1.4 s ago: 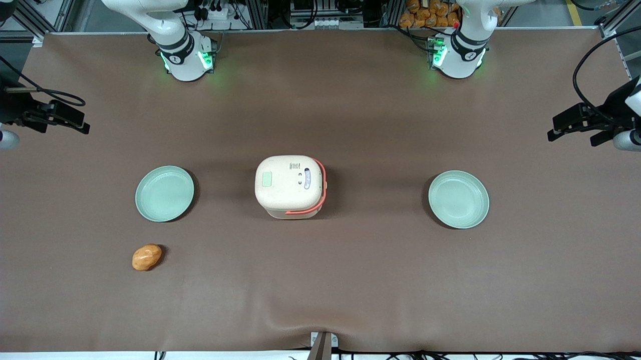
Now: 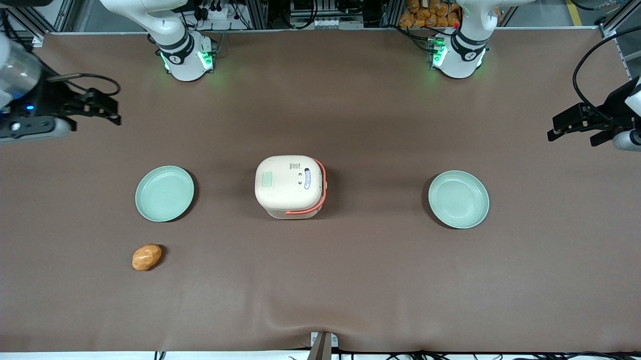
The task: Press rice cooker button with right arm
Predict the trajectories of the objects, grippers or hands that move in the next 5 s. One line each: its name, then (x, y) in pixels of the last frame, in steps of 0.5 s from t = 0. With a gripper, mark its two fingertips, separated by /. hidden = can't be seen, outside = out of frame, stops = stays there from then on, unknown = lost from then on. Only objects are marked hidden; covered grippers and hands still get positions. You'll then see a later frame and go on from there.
white rice cooker lid: (289, 182) (289, 182) (289, 182) (289, 182) (289, 182) (289, 182) (289, 182) (289, 182) (290, 179) (307, 171) (314, 169)
gripper: (80, 127)/(121, 122) (146, 120)/(177, 111) (215, 123)/(216, 123) (252, 147)/(252, 147) (263, 170)/(264, 169) (267, 177)/(267, 177) (267, 178)/(267, 178) (268, 179)/(268, 179) (261, 177)/(261, 177) (244, 172)/(256, 168) (198, 157)/(232, 146)

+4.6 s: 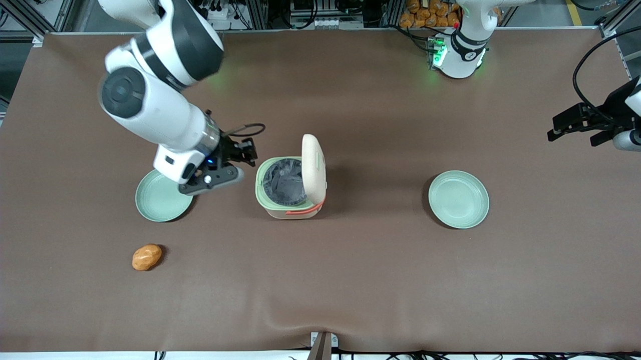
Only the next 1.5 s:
gripper: (235, 169)/(253, 164) (182, 152)/(217, 142) (88, 125)/(128, 123) (33, 120)/(75, 120)

